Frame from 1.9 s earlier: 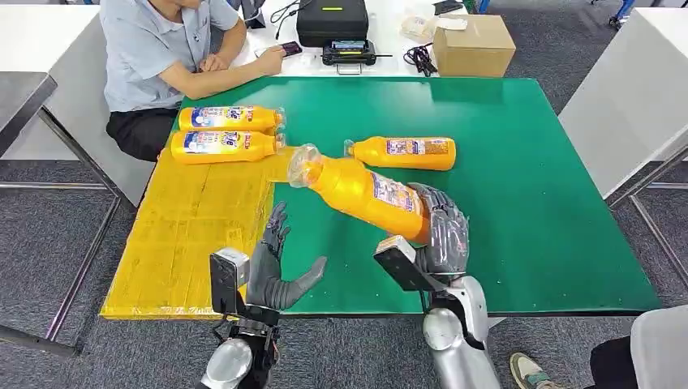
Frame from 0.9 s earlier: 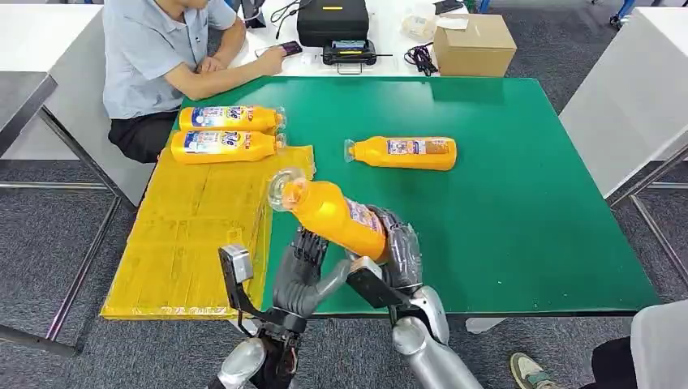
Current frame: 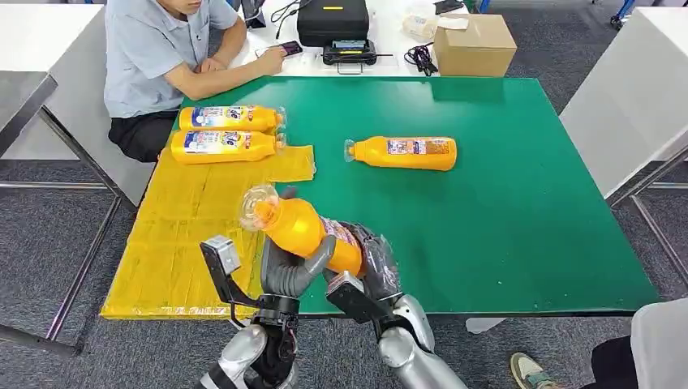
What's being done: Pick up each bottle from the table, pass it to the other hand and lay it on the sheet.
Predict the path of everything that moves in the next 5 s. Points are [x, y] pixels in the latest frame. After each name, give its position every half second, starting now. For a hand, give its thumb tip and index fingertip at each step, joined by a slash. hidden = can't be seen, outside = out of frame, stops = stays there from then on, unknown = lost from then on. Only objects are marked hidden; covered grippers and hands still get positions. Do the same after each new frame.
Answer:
orange detergent bottle: [304, 232] [304, 233] [303, 234] [273, 224] [202, 214] [204, 231] [233, 245] [230, 241] [231, 235] stops
left robot hand: [331, 237]/[291, 190] [331, 241]/[295, 196] [331, 244]/[300, 201] [299, 243]/[282, 197] [232, 240]/[230, 192] [237, 249]/[233, 207] [259, 262]/[261, 226] [259, 261]/[263, 212] [264, 256]/[267, 209] [267, 255]/[271, 210] [278, 265]/[290, 217]
right robot hand: [331, 275]/[340, 222] [329, 278]/[341, 217] [327, 280]/[342, 213] [334, 282]/[351, 213] [346, 281]/[365, 216] [347, 280]/[369, 216] [344, 283]/[365, 216] [341, 280]/[363, 215] [345, 278]/[369, 214] [349, 279]/[373, 215] [356, 285]/[382, 222]
human hand on the right: outside outside outside outside [679, 167]/[667, 190] [662, 168]/[644, 186] [627, 172]/[609, 192] [589, 199]/[578, 217] [613, 183]/[601, 203] [627, 174]/[615, 194] outside

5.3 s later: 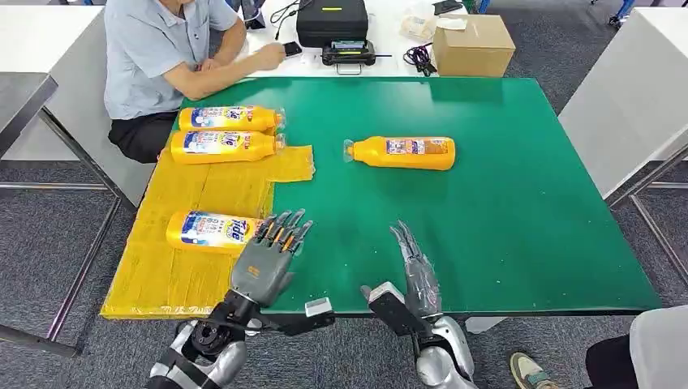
orange detergent bottle: [230, 233] [230, 233] [230, 233] [226, 227] [210, 191] [216, 173] [219, 168] stops
orange detergent bottle: [403, 153] [403, 153] [404, 224] [409, 247] [407, 247] [400, 244] [392, 241] [390, 234] [388, 231] [381, 233] [356, 221]
left robot hand: [292, 275]/[312, 221] [327, 296]/[315, 229] [327, 304]/[293, 226] [319, 299]/[281, 219] [344, 307]/[305, 220] [353, 309]/[319, 220] [360, 312]/[330, 221] [362, 314]/[333, 222] [359, 308]/[329, 221] [355, 300]/[321, 211] [314, 267]/[273, 227]
right robot hand: [363, 289]/[391, 228] [391, 273]/[434, 222] [418, 291]/[458, 232] [431, 290]/[461, 237] [427, 267]/[457, 218] [413, 264]/[442, 215] [402, 261]/[428, 215] [399, 255]/[421, 217] [399, 254]/[416, 219] [396, 259]/[410, 222] [382, 263]/[392, 217]
human hand on the left: [278, 47]/[286, 53] [354, 140]/[349, 163] [348, 212]/[345, 230] [340, 217]/[335, 227] [263, 185]/[266, 200] [271, 104]/[276, 113] [278, 58]/[284, 62] stops

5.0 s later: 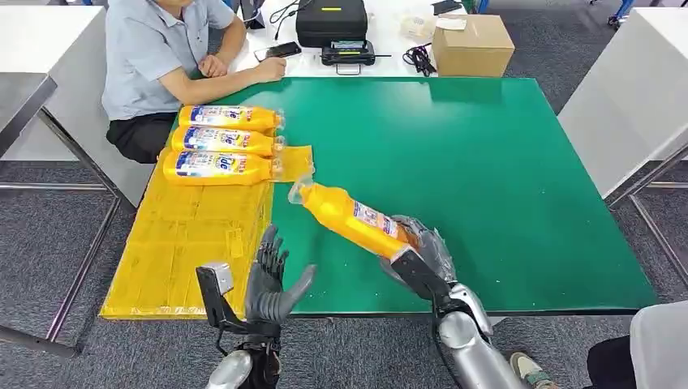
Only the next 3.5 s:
orange detergent bottle: [356, 221] [343, 218] [315, 233] [293, 244] [287, 244] [283, 241] [307, 248] [286, 248]
left robot hand: [314, 267]/[273, 227] [319, 270]/[286, 228] [319, 265]/[283, 224] [318, 260]/[281, 221] [316, 257]/[279, 217] [314, 253]/[276, 215] [313, 271]/[296, 223] [288, 274]/[291, 223]
right robot hand: [382, 263]/[392, 217] [364, 261]/[378, 214] [341, 275]/[352, 227] [323, 288]/[330, 239] [318, 299]/[324, 239] [316, 309]/[328, 237] [325, 307]/[350, 236] [331, 301]/[352, 232]
human hand on the right: outside outside outside outside outside outside [667, 186]/[658, 206] [649, 188]/[640, 209]

